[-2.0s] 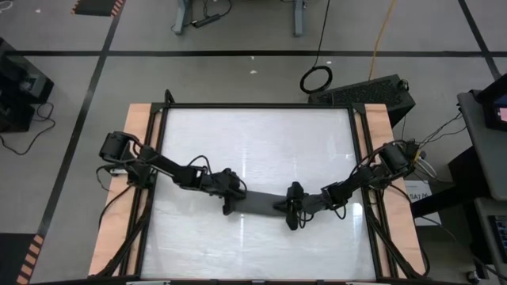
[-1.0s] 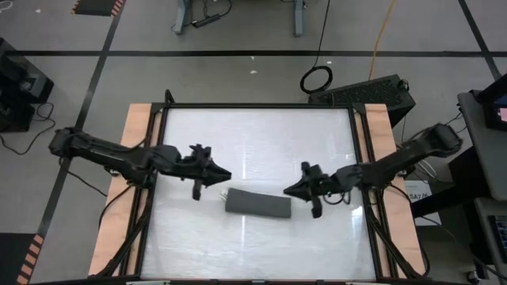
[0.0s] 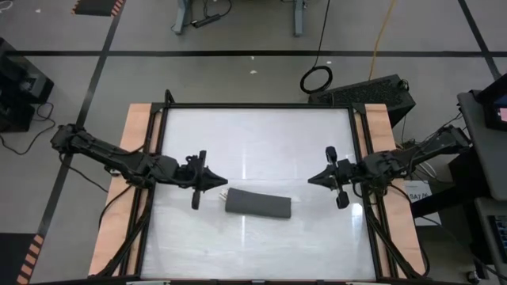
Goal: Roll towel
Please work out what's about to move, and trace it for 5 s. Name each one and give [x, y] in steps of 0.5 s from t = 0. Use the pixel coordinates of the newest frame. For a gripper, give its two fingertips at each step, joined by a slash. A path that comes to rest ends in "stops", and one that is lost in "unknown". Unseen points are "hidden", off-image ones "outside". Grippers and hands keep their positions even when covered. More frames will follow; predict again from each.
robot's left gripper: [228, 182]/[228, 183] [218, 171]/[218, 172] [218, 174]/[218, 174] [215, 179]/[215, 179] [208, 175]/[208, 175] [205, 171]/[205, 171] [202, 168]/[202, 168] [201, 165]/[201, 165] stops
robot's right gripper: [308, 181]/[308, 181] [312, 176]/[312, 176] [312, 174]/[312, 174] [313, 184]/[313, 184] [316, 190]/[316, 190] [316, 192]/[316, 192] [318, 187]/[318, 187] [319, 179]/[319, 179] [318, 175]/[318, 175] [316, 169]/[316, 169] [318, 167]/[318, 167]

